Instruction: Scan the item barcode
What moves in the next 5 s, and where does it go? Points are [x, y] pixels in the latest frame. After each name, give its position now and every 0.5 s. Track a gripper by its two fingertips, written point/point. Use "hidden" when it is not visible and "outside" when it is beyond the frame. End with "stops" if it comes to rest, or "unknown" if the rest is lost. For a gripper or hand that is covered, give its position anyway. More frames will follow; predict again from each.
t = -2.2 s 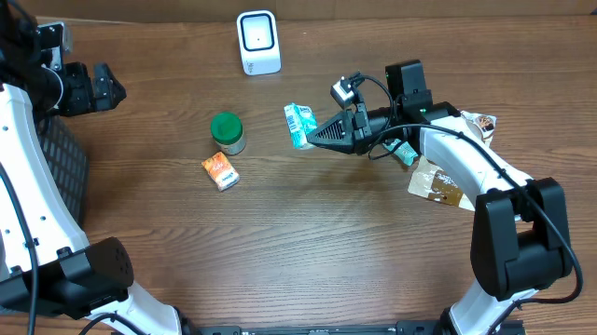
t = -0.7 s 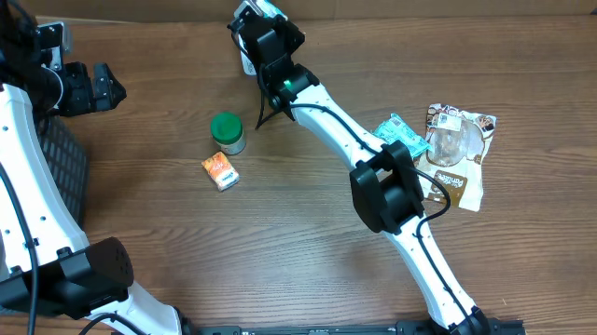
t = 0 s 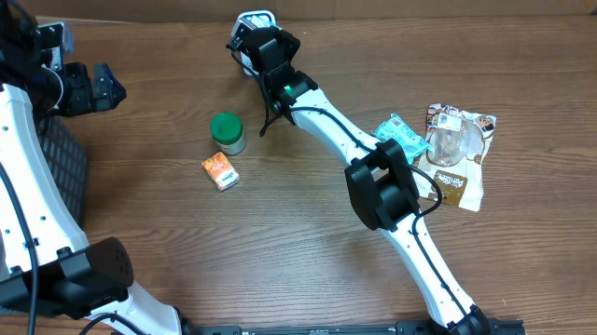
small teal tissue pack: [262, 25] [271, 16] [310, 24] [422, 106] [435, 139] [440, 152] stops
small orange tissue pack: [220, 171] [220, 171] [220, 171] [220, 171] [220, 171] [220, 171] [220, 171] [220, 171] [229, 170] [243, 169] [267, 162]
white jar with green lid: [228, 133] [228, 133] [228, 133] [228, 133] [228, 133] [227, 133] [227, 134] [227, 135] [224, 136] [219, 138] [216, 139]
robot's right gripper: [276, 33]/[277, 33] [275, 34]/[275, 34] [339, 44]/[340, 44] [430, 119]/[430, 119] [441, 152]/[465, 160] [407, 111]/[434, 117] [315, 123]/[342, 120] [231, 167]/[252, 160] [228, 172]/[239, 169] [234, 175]/[234, 175] [291, 159]/[291, 159]

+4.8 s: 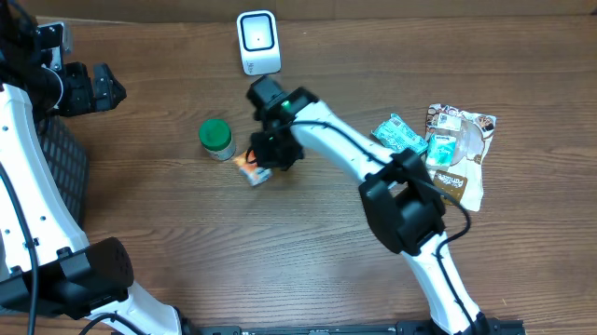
small orange tissue pack: [252, 167] [274, 161] [285, 158] [285, 158] [283, 156] [282, 128] [285, 129] [289, 129] [330, 72] hidden hidden
robot's right gripper: [267, 166]/[267, 166] [296, 164]/[302, 164] [291, 138]/[311, 138] [293, 164]/[303, 165] [294, 168]/[294, 168] [292, 142]/[292, 142] [298, 139]/[298, 139] [300, 145]/[300, 145] [343, 80]/[343, 80] outside [269, 21]/[269, 21]

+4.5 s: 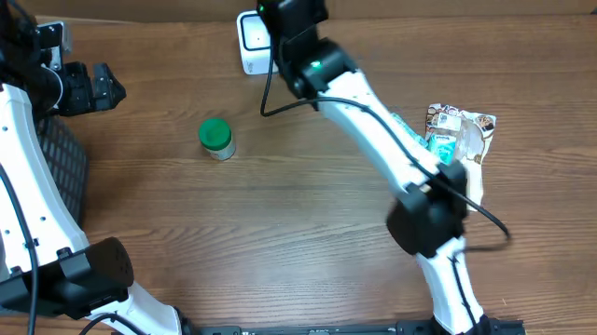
small orange tissue pack: hidden hidden [259, 23] [308, 48] [368, 78] [416, 108] [415, 134] [414, 146] stops
robot's right gripper: outside [269, 21]/[269, 21] [267, 26]/[267, 26] [264, 26]/[264, 25] [348, 62]/[348, 62] [429, 132]/[429, 132] [419, 149]/[434, 153] [419, 129]/[446, 134] [446, 162]/[504, 168] [453, 155]/[514, 160] [443, 124]/[503, 116]

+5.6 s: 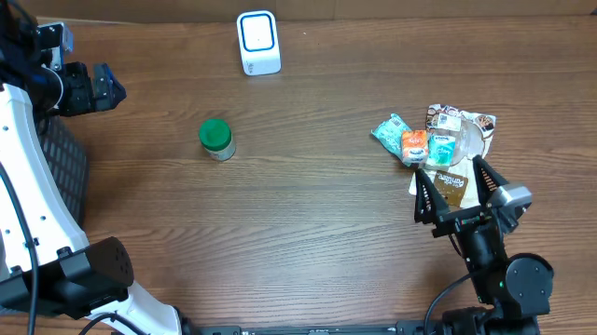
robot's right gripper: [419, 174]/[470, 160] [418, 176]/[469, 162] [406, 164]/[455, 141] [358, 147]/[386, 124] [319, 141]/[347, 120] [263, 122]/[293, 96] [302, 161]/[335, 149] [246, 115]/[282, 89] [200, 147]/[229, 117] [201, 153]/[230, 124] [202, 152]/[227, 127]

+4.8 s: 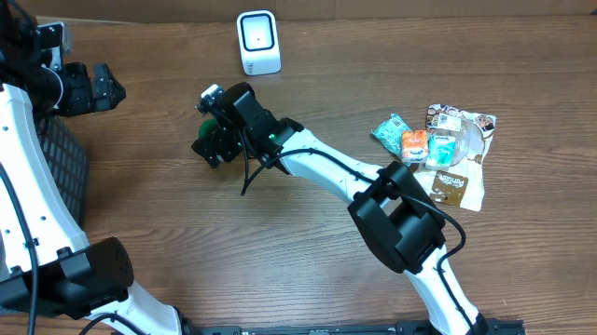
white jar with green lid: [216, 139] [226, 142] [236, 146] [240, 147] [240, 147] [240, 147] [240, 147] hidden [264, 185] [271, 183] [271, 184]
robot's right gripper: [198, 150]/[226, 121] [206, 148]/[226, 129] [254, 165]/[266, 137] [242, 165]/[251, 120] [224, 133]/[265, 130] [216, 133]/[254, 132] [230, 146]/[255, 138] [251, 196]/[254, 171] [260, 199]/[252, 174] [249, 191]/[254, 152] [256, 168]/[299, 165]

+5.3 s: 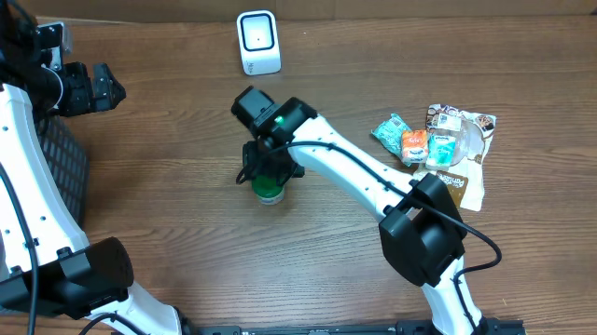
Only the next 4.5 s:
white jar with green lid: [269, 185] [271, 189] [275, 186] [275, 186] [275, 186] [275, 186] [273, 170] [280, 138] [287, 93] [271, 68]
robot's right gripper: [254, 178]/[284, 175] [260, 186]/[286, 180] [266, 194]/[277, 167] [263, 188]/[285, 162] [265, 191]/[290, 164] [270, 199]/[293, 174] [274, 196]/[292, 177] [274, 148]/[286, 135] [311, 109]/[314, 93] [280, 98]/[293, 72]

